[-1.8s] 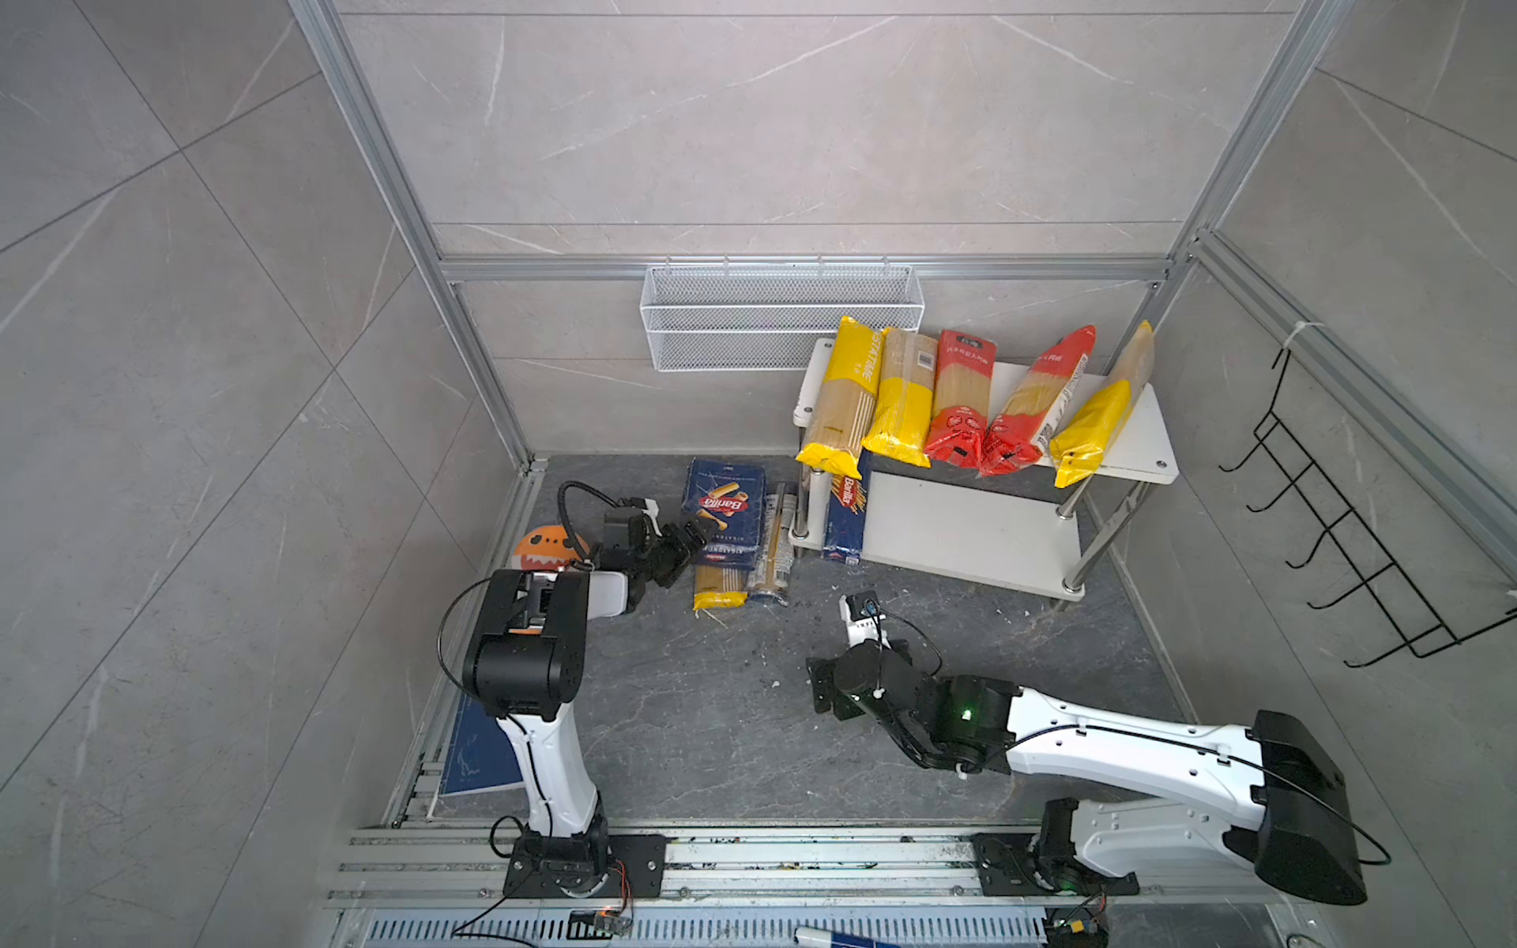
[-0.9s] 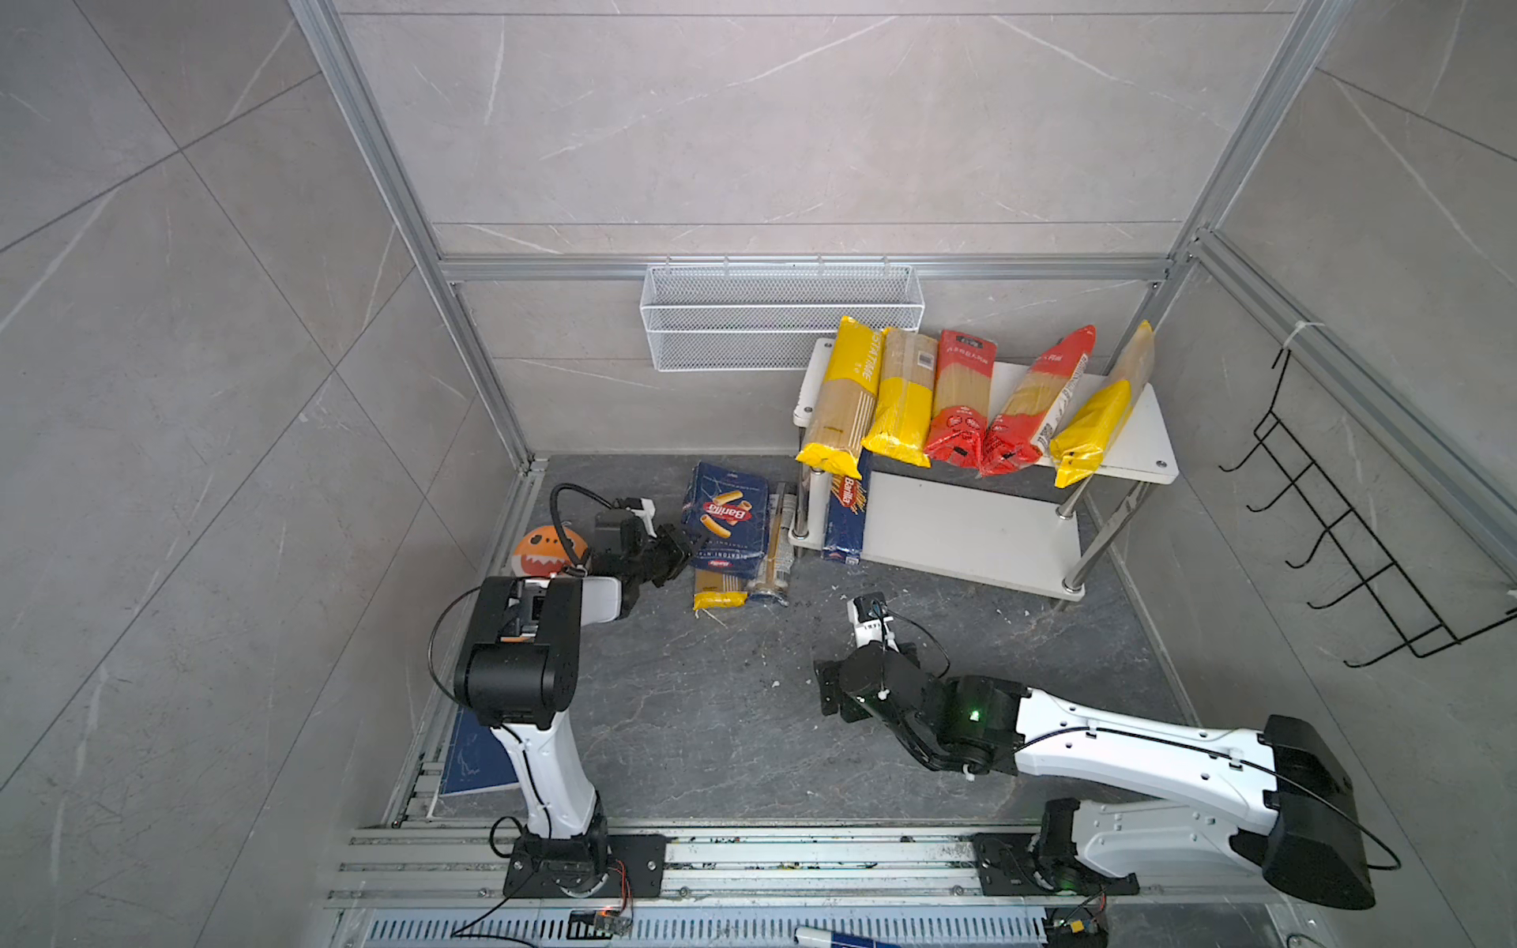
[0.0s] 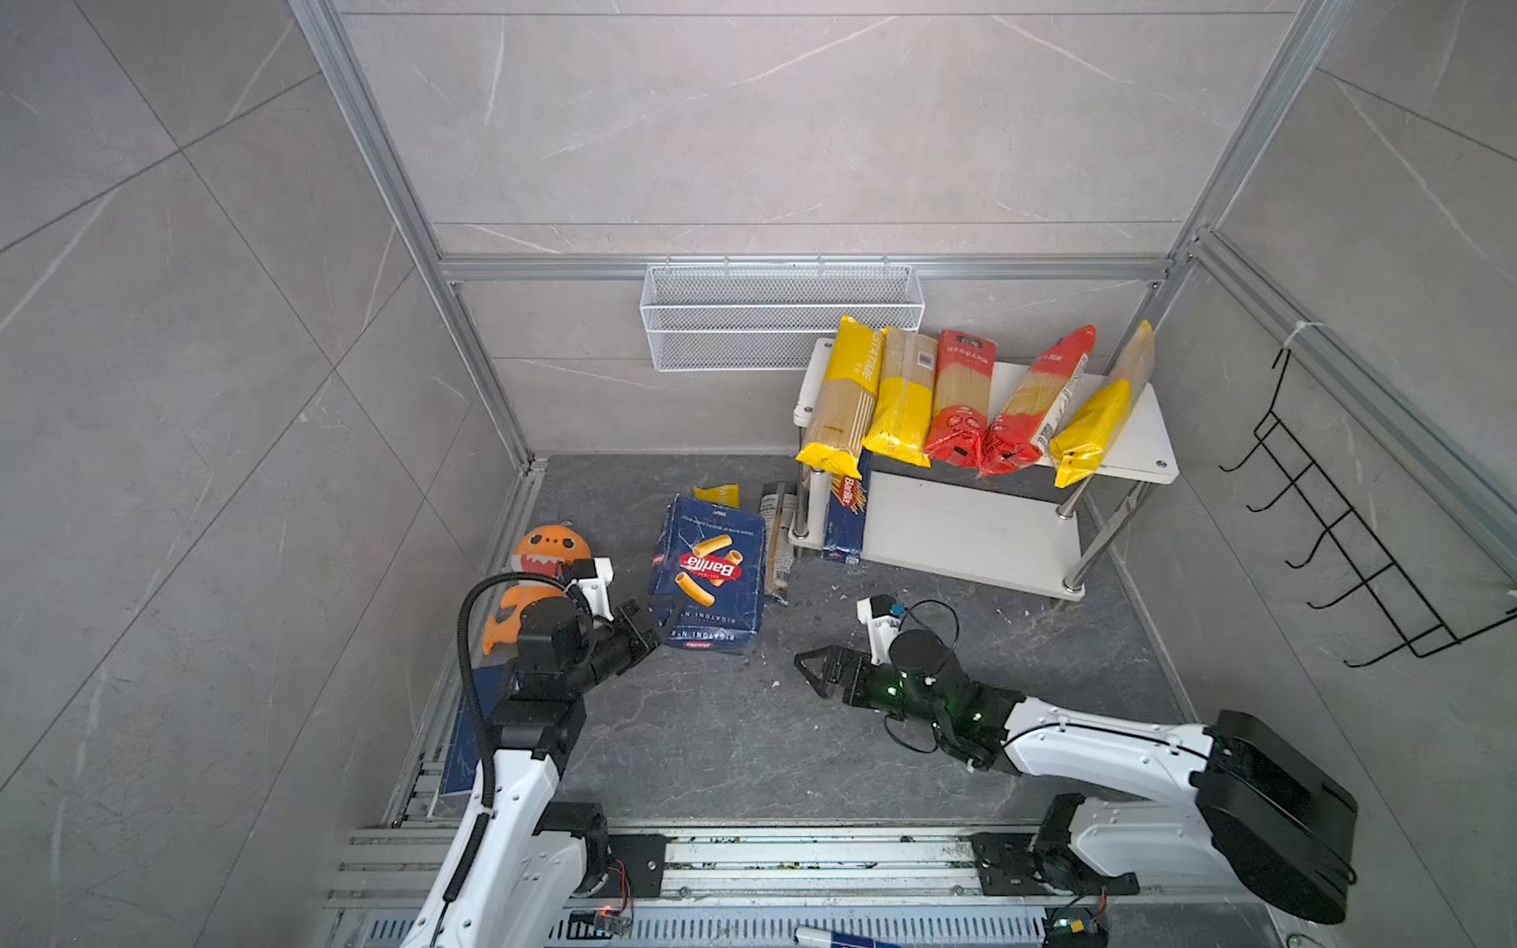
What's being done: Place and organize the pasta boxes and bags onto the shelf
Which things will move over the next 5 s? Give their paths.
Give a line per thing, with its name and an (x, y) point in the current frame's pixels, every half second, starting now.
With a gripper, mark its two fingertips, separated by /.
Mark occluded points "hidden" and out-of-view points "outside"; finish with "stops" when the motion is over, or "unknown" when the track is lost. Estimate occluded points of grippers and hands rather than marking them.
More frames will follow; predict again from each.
blue Barilla pasta box: (711, 574) (711, 616) (713, 616) (718, 616) (723, 616) (735, 625) (756, 640) (804, 626) (869, 594) (928, 572) (927, 540)
left gripper: (671, 607)/(671, 628) (668, 649)/(671, 673) (670, 651)/(673, 675) (677, 656)/(678, 677) (686, 653)/(686, 675) (698, 644)/(698, 673) (700, 631)/(703, 660) (702, 621)/(707, 642) (710, 609)/(714, 623) (715, 581)/(718, 596) (722, 553)/(726, 567)
right gripper: (794, 656)/(823, 694) (773, 652)/(801, 683) (763, 641)/(781, 669) (753, 631)/(764, 660) (753, 629)/(761, 656) (763, 640)/(770, 665) (781, 654)/(786, 676) (830, 641)/(835, 663) (896, 611)/(900, 635) (947, 577)/(950, 602) (946, 536)/(950, 561)

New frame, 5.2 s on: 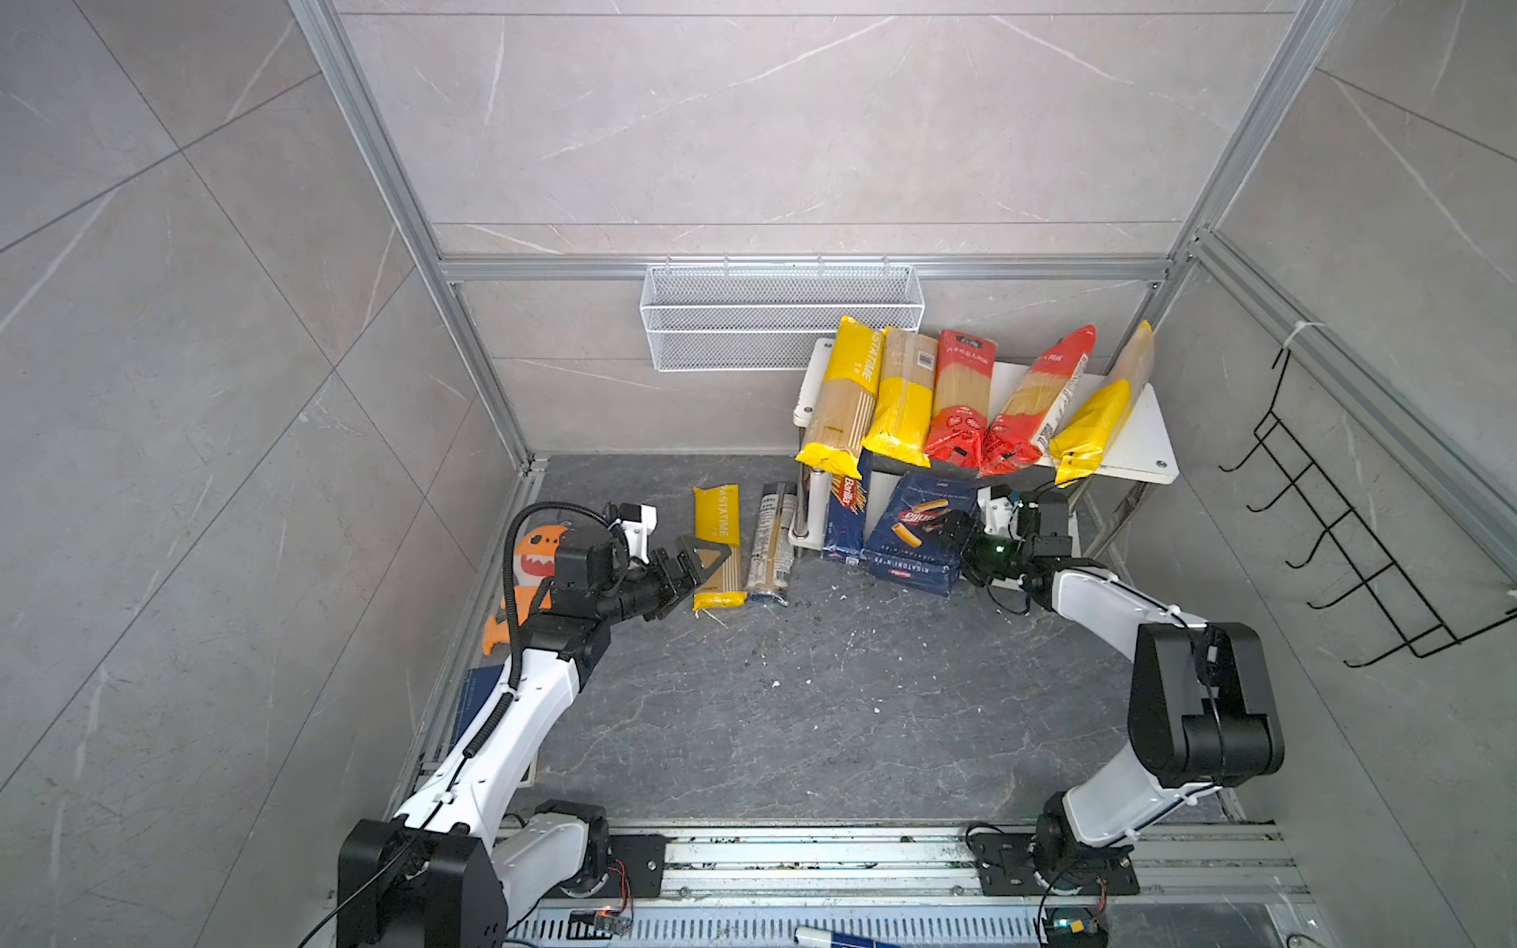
left gripper: (725, 545)/(728, 559) (730, 543)/(732, 557) (730, 540)/(733, 555) (732, 540)/(735, 555) (724, 558)/(726, 578) (747, 600)/(749, 627) (737, 625)/(742, 659) (705, 638)/(710, 679) (694, 645)/(699, 690) stops
right gripper: (941, 524)/(946, 550) (941, 514)/(946, 538) (937, 513)/(941, 536) (922, 500)/(927, 524) (946, 533)/(943, 561) (931, 621)/(943, 660) (892, 669)/(907, 710) (784, 636)/(790, 681) (736, 577)/(753, 617) (743, 551)/(773, 573) (750, 551)/(780, 562)

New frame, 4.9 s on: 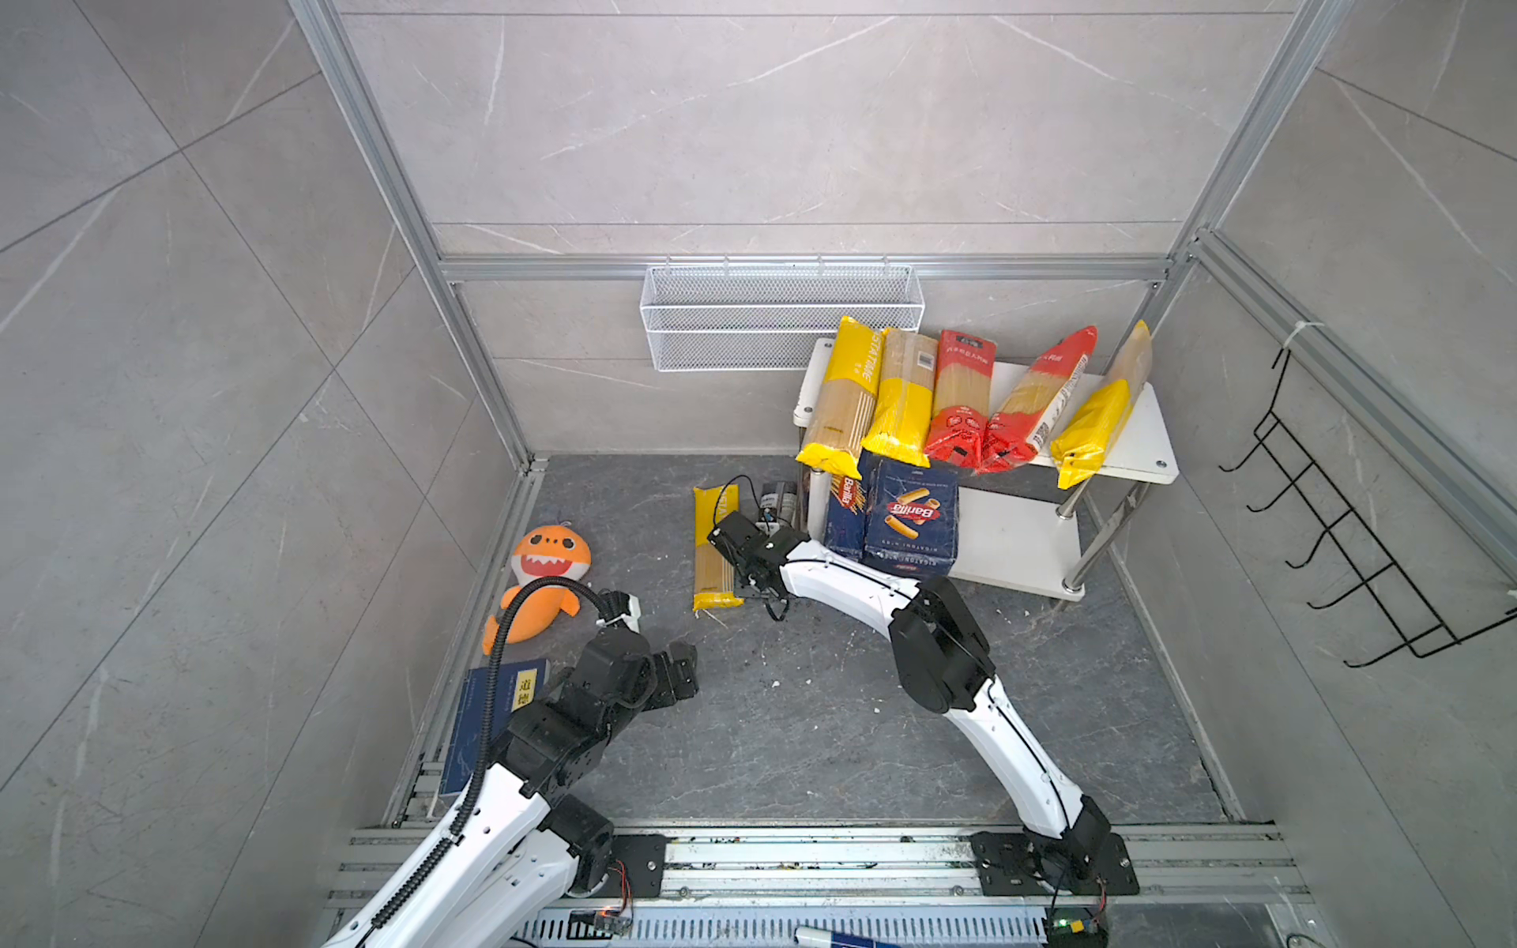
clear spaghetti bag: (773, 543) (768, 547) (780, 661) (783, 665) (792, 663) (862, 661) (932, 658) (984, 647) (987, 613) (983, 584) (981, 562)
left gripper: (692, 647)/(697, 692) (687, 649)/(692, 697) (683, 656)/(690, 702) (681, 660)/(688, 705) (681, 663)/(688, 708) (692, 652)/(697, 697) (703, 641)/(707, 686) (716, 626)/(717, 670) (733, 599)/(732, 643) (741, 577)/(742, 619) (742, 564)/(745, 606)
right gripper: (749, 550)/(780, 562) (754, 557)/(777, 564) (768, 685)/(799, 683) (770, 687)/(802, 683) (777, 689)/(810, 683) (846, 687)/(879, 684) (914, 684)/(948, 686) (966, 669)/(999, 674) (970, 619)/(1001, 622) (970, 578)/(1000, 581) (969, 556)/(997, 558)

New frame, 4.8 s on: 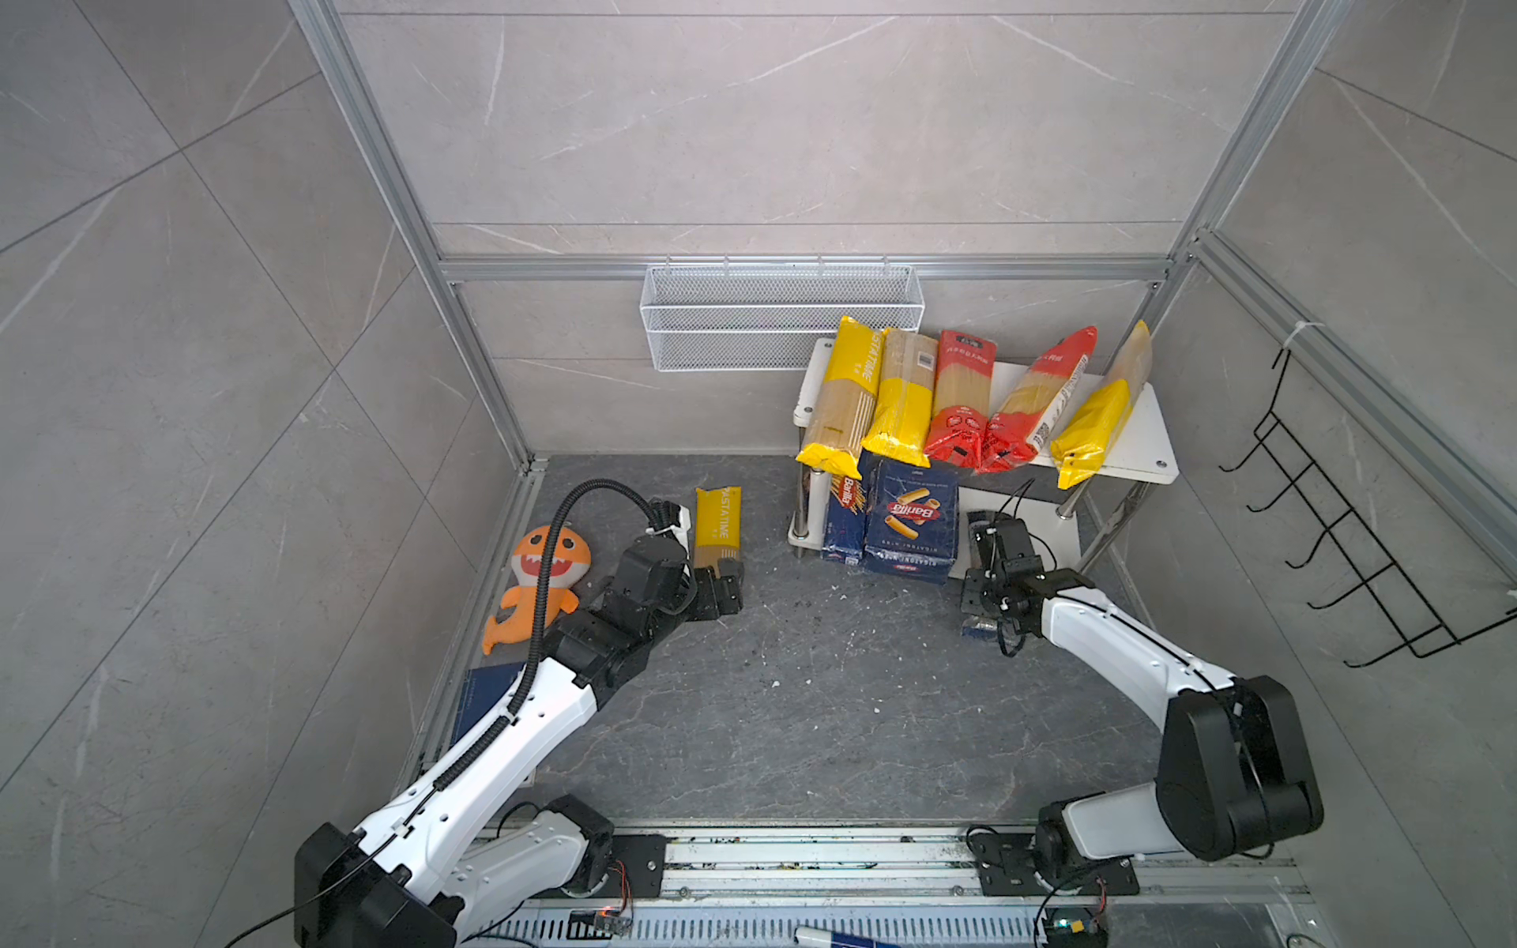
clear spaghetti bag: (981, 574) (980, 550) stops
yellow spaghetti bag: (716, 550) (716, 550) (716, 550) (716, 550) (716, 550) (716, 550) (716, 550) (716, 550) (716, 550) (716, 548) (730, 585)
left gripper: (740, 566)/(742, 609) (746, 562)/(748, 603) (748, 560)/(750, 601) (739, 575)/(741, 617) (718, 608)/(717, 654) (691, 638)/(689, 687) (660, 658)/(660, 713) (647, 654)/(647, 713) (651, 646)/(653, 702) stops
right gripper: (970, 566)/(998, 569) (968, 544)/(996, 547) (966, 536)/(996, 539) (963, 559)/(993, 565) (930, 610)/(949, 630) (834, 648)/(844, 687) (717, 640)/(730, 680) (654, 602)/(673, 640) (679, 569)/(710, 588) (695, 564)/(726, 572) (713, 615)/(744, 615)

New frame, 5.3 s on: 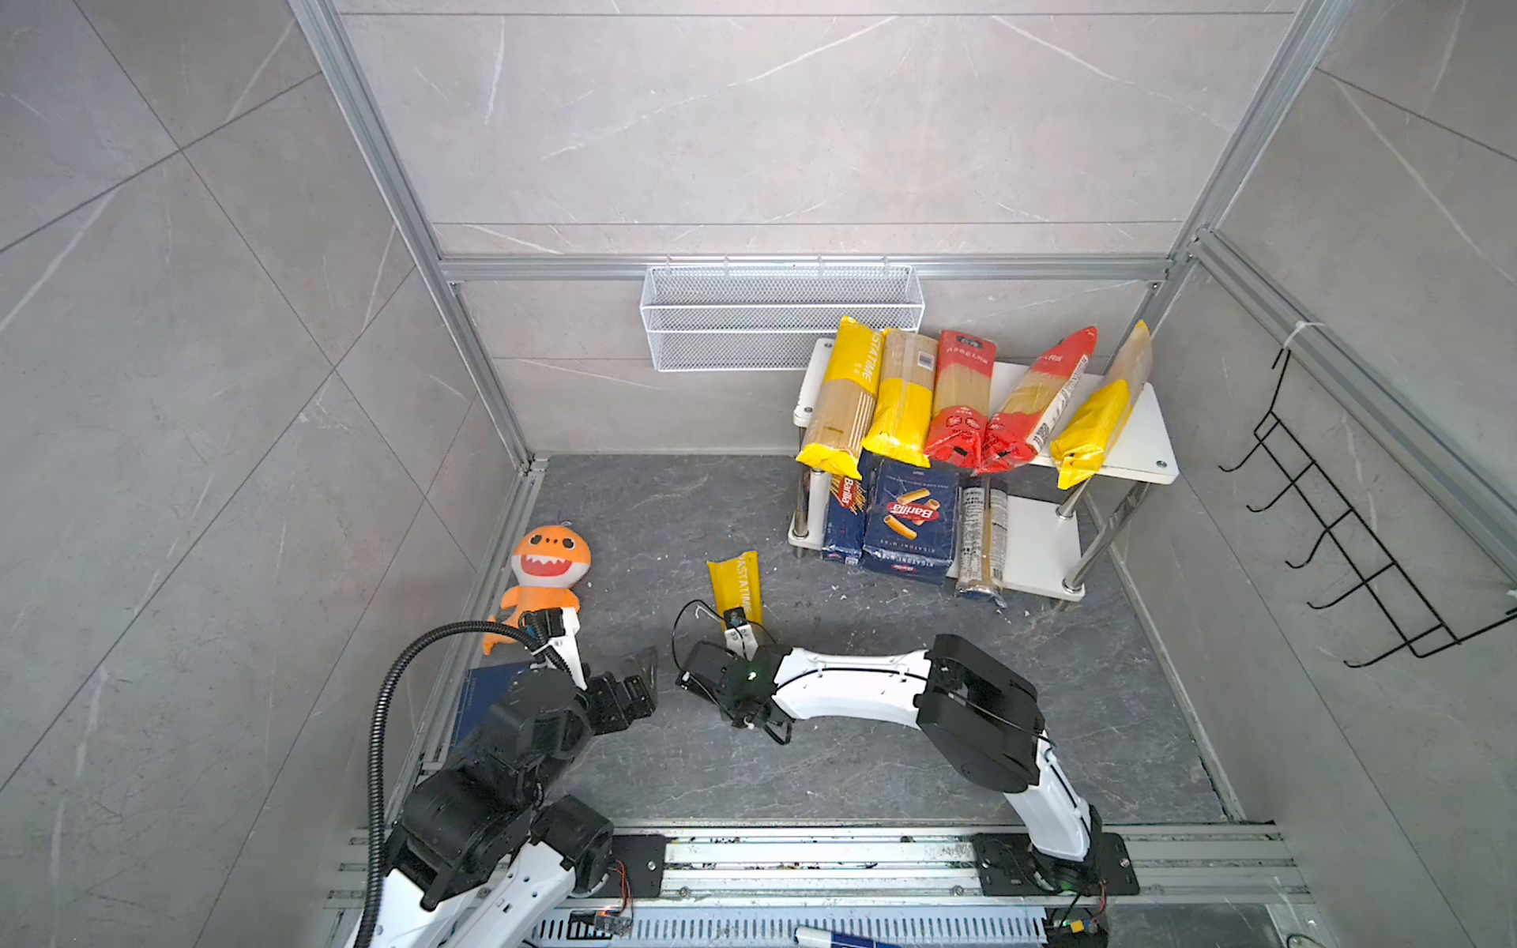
yellow spaghetti bag: (744, 623) (738, 634) (748, 645) (782, 668) (841, 673) (908, 652) (979, 611) (1004, 584) (1014, 559) (1031, 549) (1033, 548)
left gripper: (654, 652)/(654, 711) (651, 661)/(651, 720) (650, 664)/(650, 724) (652, 664)/(652, 725) (654, 664)/(654, 723) (659, 654)/(659, 713) (713, 616)/(711, 664) (740, 579)/(736, 623) (757, 558)/(755, 601) (770, 545)/(767, 586) (766, 547)/(764, 589)
right gripper: (728, 666)/(761, 661) (722, 682)/(756, 678) (735, 698)/(768, 694) (777, 725)/(808, 718) (841, 732)/(875, 723) (905, 718)/(939, 711) (960, 678)/(993, 680) (982, 614)/(1017, 618) (1000, 582)/(1031, 584) (1019, 568)/(1050, 571) (1020, 567)/(1051, 569)

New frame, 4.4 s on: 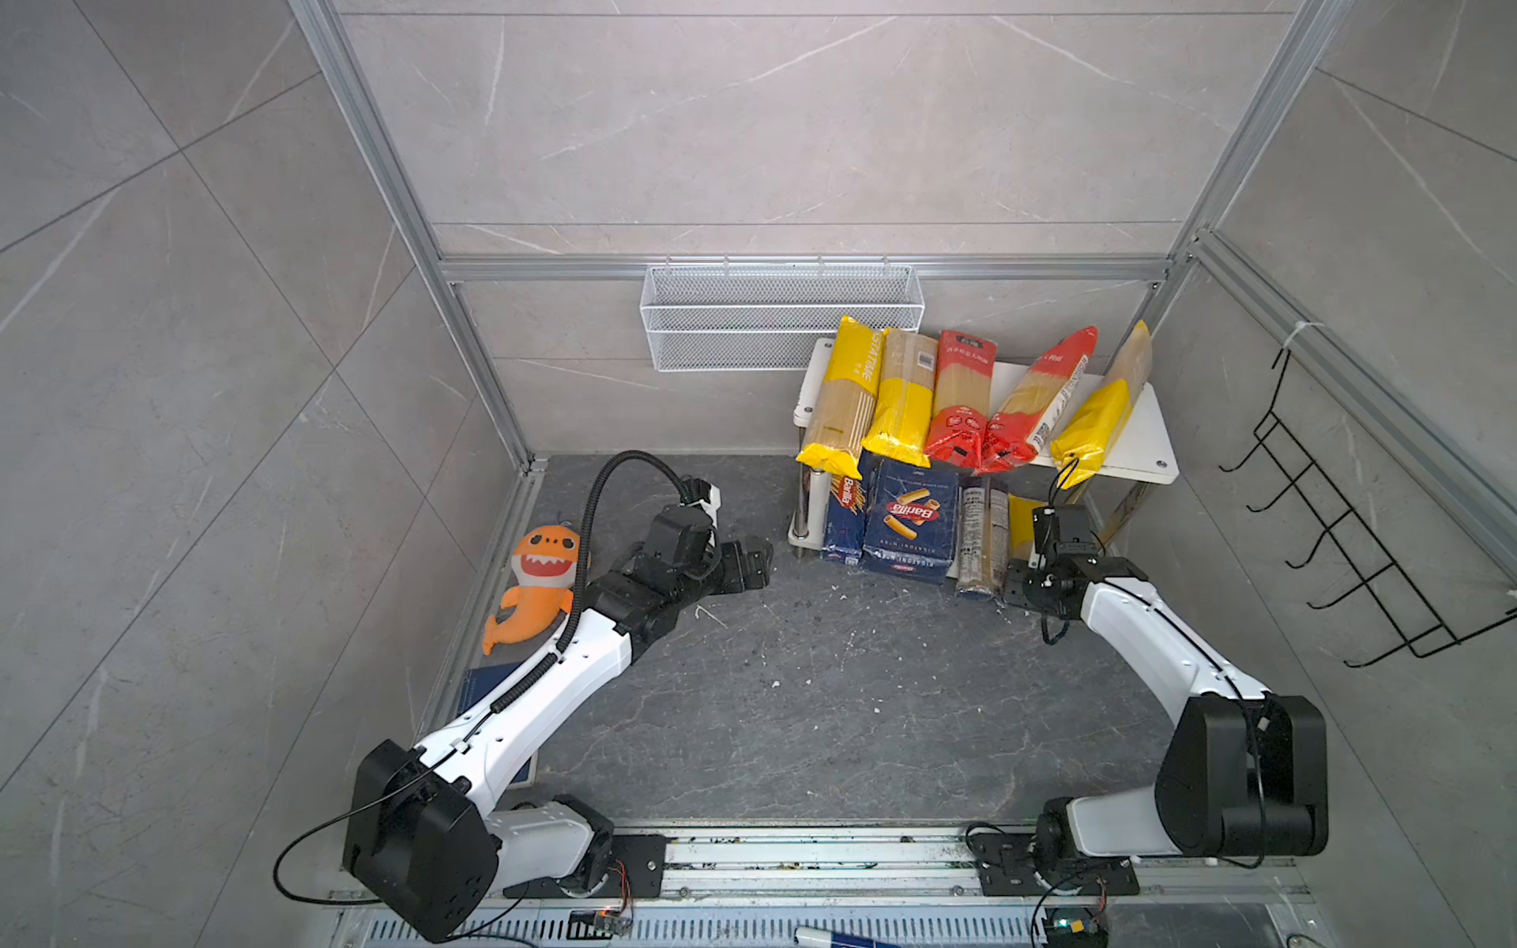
left gripper: (770, 545)/(768, 585) (767, 547)/(764, 588) (763, 549)/(761, 591) (762, 550)/(760, 592) (763, 550)/(761, 592) (760, 553)/(757, 595) (746, 573)/(742, 617) (719, 615)/(721, 660) (685, 621)/(696, 665) (642, 613)/(661, 641) (622, 600)/(640, 626)
right gripper: (1019, 569)/(1050, 571) (1020, 567)/(1051, 569) (1021, 565)/(1052, 568) (1020, 564)/(1052, 566) (1012, 568)/(1050, 571) (1003, 577)/(1041, 581) (989, 595)/(1022, 601) (959, 617)/(969, 647) (938, 621)/(938, 666) (941, 610)/(939, 651) (969, 600)/(965, 636)

